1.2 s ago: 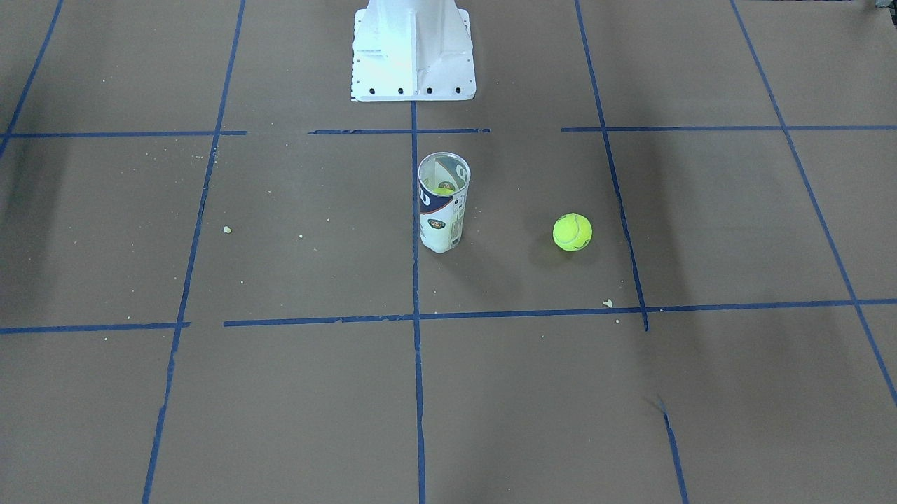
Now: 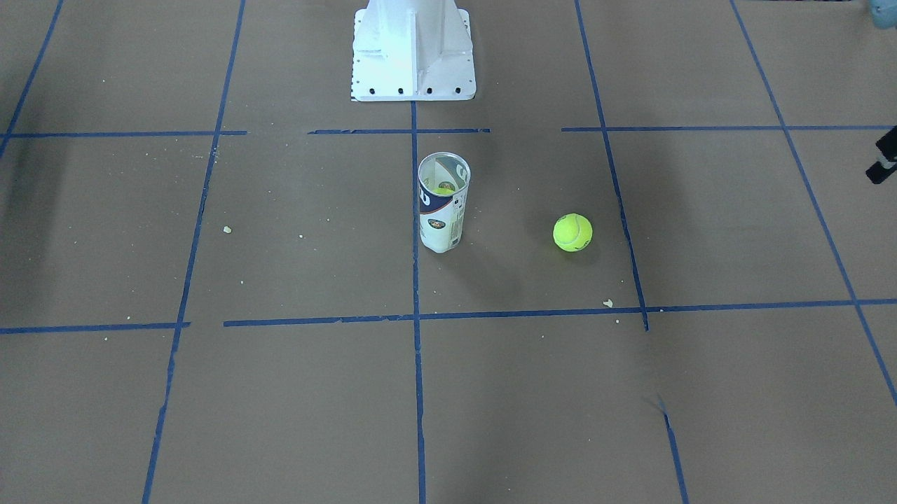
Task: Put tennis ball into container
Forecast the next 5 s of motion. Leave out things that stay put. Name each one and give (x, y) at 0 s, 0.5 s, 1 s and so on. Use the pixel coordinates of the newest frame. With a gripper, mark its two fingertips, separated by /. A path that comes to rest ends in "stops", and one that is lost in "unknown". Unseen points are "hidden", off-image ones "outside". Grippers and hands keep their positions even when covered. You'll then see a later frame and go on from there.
yellow tennis ball: (572, 232) (572, 232) (572, 232) (572, 232) (572, 232) (572, 232) (572, 232) (574, 225) (610, 182) (619, 140) (510, 112)
robot's left gripper: outside/(885, 181) (789, 167)/(734, 169) (687, 200)/(632, 203) (632, 224)/(579, 226) (614, 234)/(565, 236) (603, 236)/(555, 237) (597, 240)/(551, 240) (587, 237)/(554, 236) (636, 192)/(597, 194) (645, 130)/(599, 133) (525, 116)/(481, 120)

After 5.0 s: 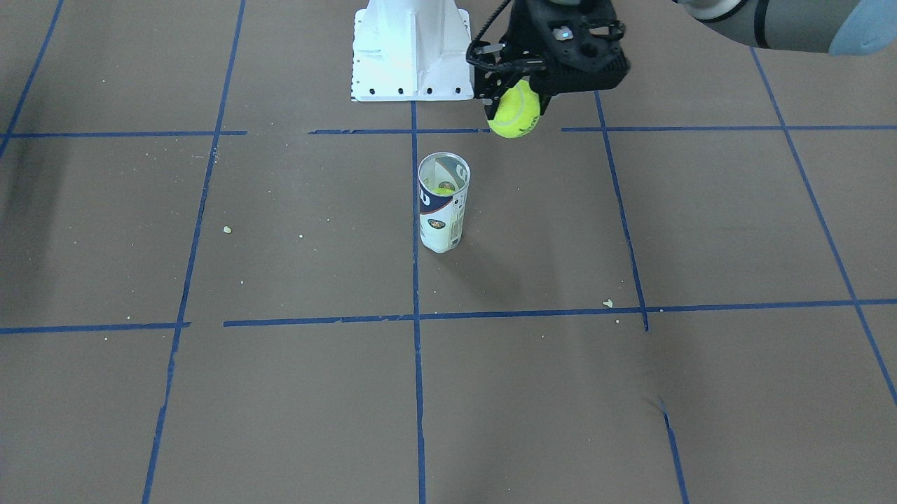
yellow tennis ball: (513, 111) (474, 129) (447, 148) (444, 166) (444, 174) (443, 181) stops
robot's left gripper: (533, 116)/(488, 120) (470, 138)/(428, 143) (463, 159)/(422, 163) (466, 168)/(426, 171) (487, 154)/(426, 157) (517, 147)/(456, 146) (701, 210)/(637, 202) outside/(856, 193) outside outside outside

